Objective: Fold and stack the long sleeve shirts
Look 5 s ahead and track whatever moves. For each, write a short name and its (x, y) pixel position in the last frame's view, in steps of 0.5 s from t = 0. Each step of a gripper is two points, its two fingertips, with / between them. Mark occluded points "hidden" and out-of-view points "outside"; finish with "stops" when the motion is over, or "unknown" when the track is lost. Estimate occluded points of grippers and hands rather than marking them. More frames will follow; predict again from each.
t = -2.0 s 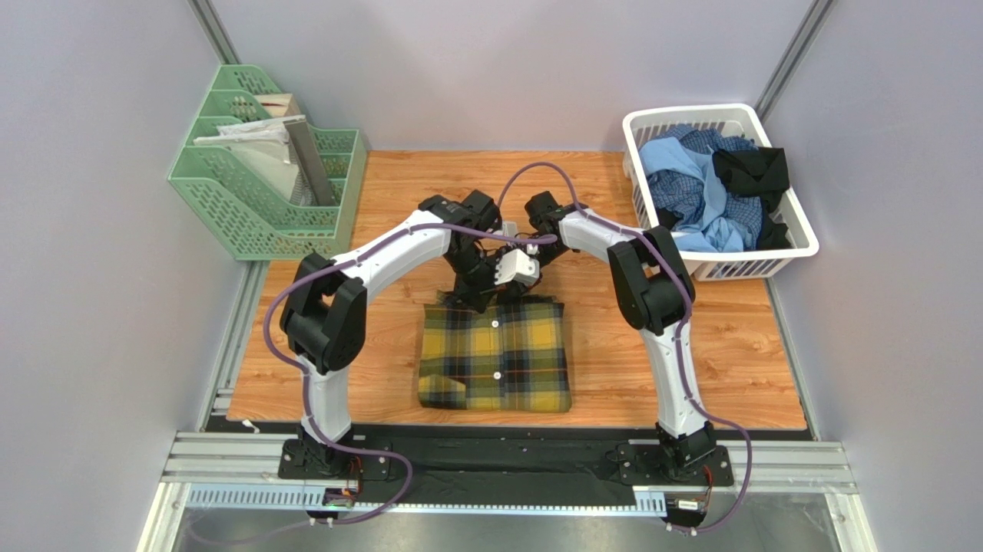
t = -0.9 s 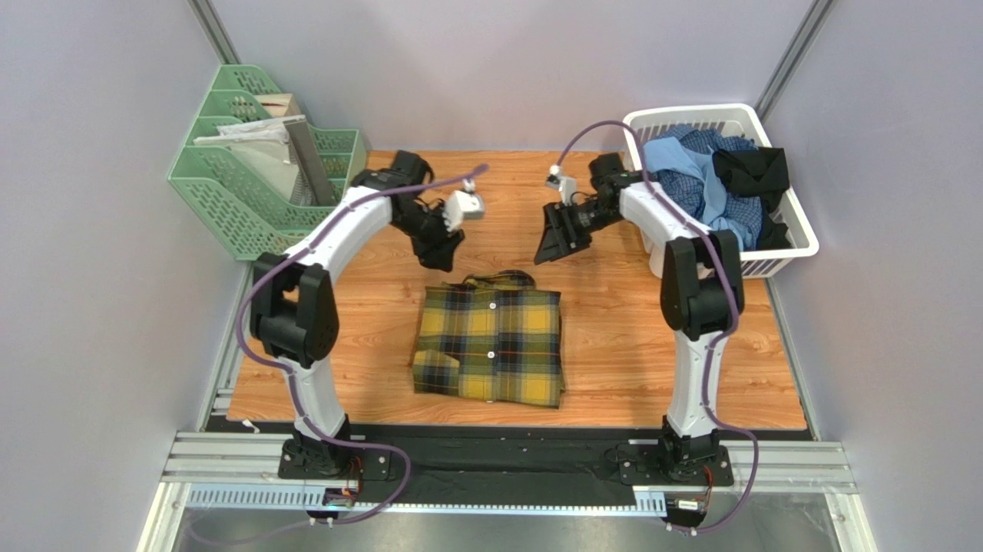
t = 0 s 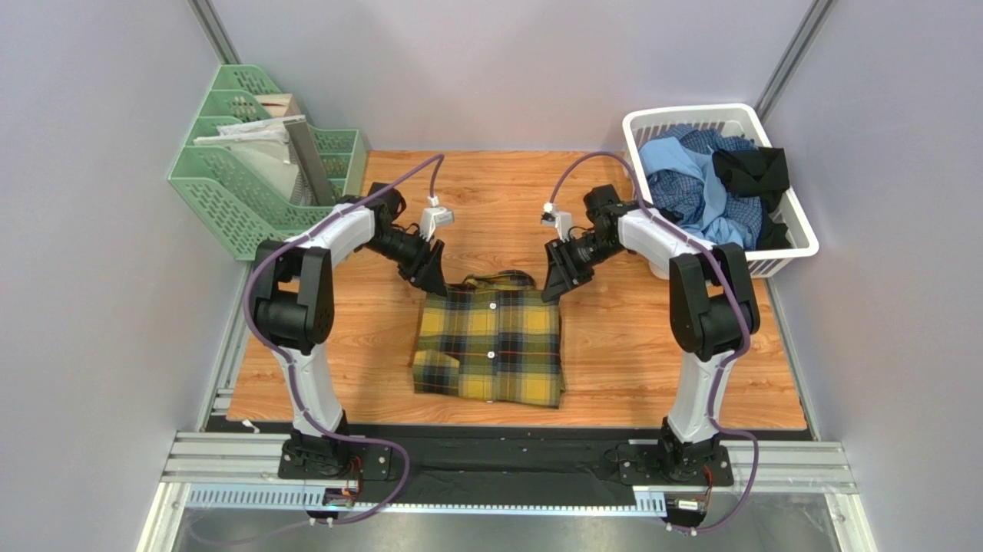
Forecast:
yellow plaid shirt: (490, 342) (496, 330) (499, 312) (499, 307) (501, 320) (492, 366) stops
left gripper: (436, 293)/(447, 296) (442, 276)/(448, 278) (445, 269)/(451, 270) (442, 258)/(449, 258) (441, 287)/(447, 287) (433, 297)/(447, 300) (477, 325)/(489, 327) (484, 321)/(491, 322) (487, 322)/(494, 323) (488, 321)/(496, 321) (488, 311)/(496, 311)
right gripper: (542, 299)/(555, 297) (551, 287)/(558, 287) (547, 279)/(554, 279) (548, 266)/(554, 266) (542, 287)/(549, 287) (541, 299)/(554, 294) (503, 296)/(517, 299) stops

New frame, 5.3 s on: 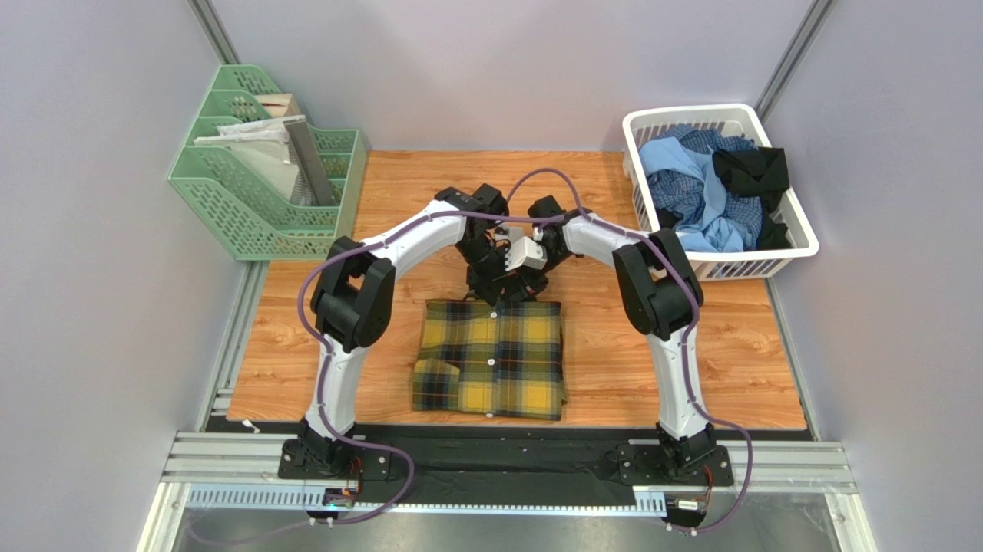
yellow plaid shirt: (490, 356) (490, 356) (490, 351) (491, 324) (491, 324) (493, 322) (513, 303) (517, 309) (513, 348) (511, 360) (512, 360)
left gripper: (488, 302)/(496, 302) (439, 284)/(461, 285) (457, 318)/(484, 309) (458, 300)/(476, 291) (467, 351)/(486, 338) (456, 346)/(474, 331) (443, 331)/(463, 321) (411, 282)/(430, 275) (391, 293)/(413, 286) (425, 339)/(445, 327) (451, 341)/(470, 327)
right gripper: (508, 294)/(516, 297) (537, 274)/(557, 271) (499, 319)/(519, 331) (508, 290)/(527, 305) (488, 351)/(504, 363) (502, 369)/(521, 372) (523, 318)/(544, 324) (485, 293)/(511, 287) (469, 334)/(509, 358) (477, 339)/(518, 367) (475, 338)/(517, 368)

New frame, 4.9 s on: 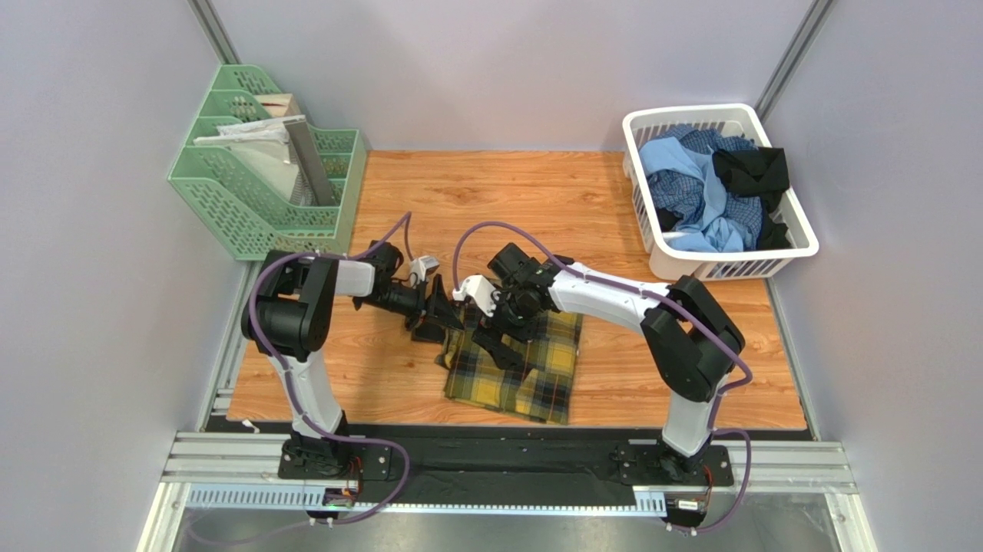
yellow plaid shirt: (511, 360) (513, 357) (473, 270) (441, 215) (472, 278) (478, 337) (478, 337) (484, 334) (485, 333) (507, 352) (516, 360)
left gripper: (445, 342)/(465, 327) (480, 336)/(490, 330) (456, 261)/(464, 260) (474, 248)/(483, 245) (487, 327)/(497, 323) (423, 377)/(433, 362) (398, 360)/(409, 352) (439, 258)/(447, 259) (415, 273)/(426, 277) (412, 316)/(422, 321) (430, 328)/(438, 332)
right gripper: (475, 339)/(519, 370) (478, 334)/(509, 359) (538, 302)/(560, 300) (563, 294)/(587, 295) (563, 296)/(589, 296) (527, 270)/(551, 270) (514, 328)/(542, 324) (494, 379)/(521, 365) (508, 326)/(531, 322) (528, 334)/(547, 329) (537, 350)/(553, 343)

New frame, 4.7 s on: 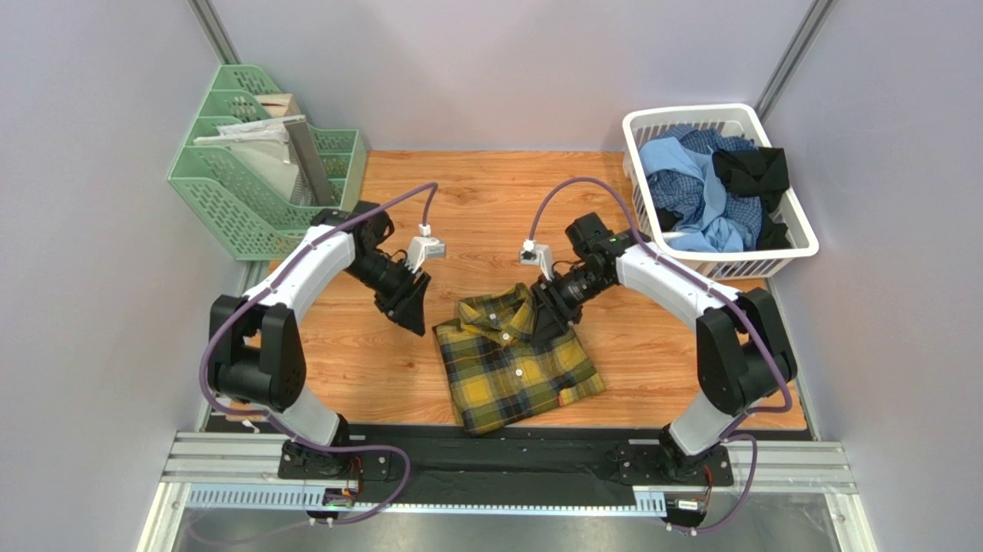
yellow plaid shirt: (516, 360) (516, 360) (516, 360) (516, 360) (516, 360) (512, 353) (502, 335) (496, 324) (500, 327) (583, 350) (650, 353)
left gripper: (415, 331)/(424, 336) (439, 327)/(445, 330) (434, 314)/(445, 314) (431, 330)/(445, 327) (435, 335)/(445, 334) (433, 322)/(439, 322) (426, 296)/(435, 297) (407, 273)/(425, 273) (385, 272)/(408, 272) (377, 271)/(400, 268) (375, 266)/(398, 263)
right gripper: (534, 345)/(553, 339) (539, 352)/(553, 345) (541, 318)/(557, 313) (544, 291)/(562, 288) (546, 297)/(559, 294) (549, 294)/(557, 293) (549, 282)/(559, 280) (510, 286)/(533, 295) (461, 312)/(500, 336) (543, 339)/(582, 364) (608, 347)/(649, 371)

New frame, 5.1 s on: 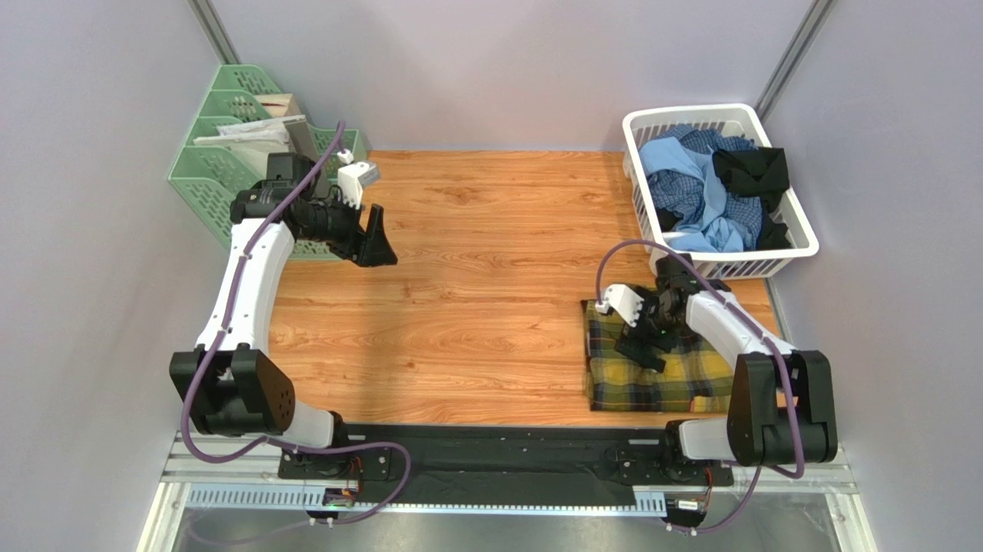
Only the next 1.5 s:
yellow plaid shirt: (660, 353) (703, 362) (712, 367) (713, 370)
right gripper: (617, 348)/(659, 371) (662, 355)/(705, 376) (672, 348)/(717, 370) (615, 303)/(652, 334)

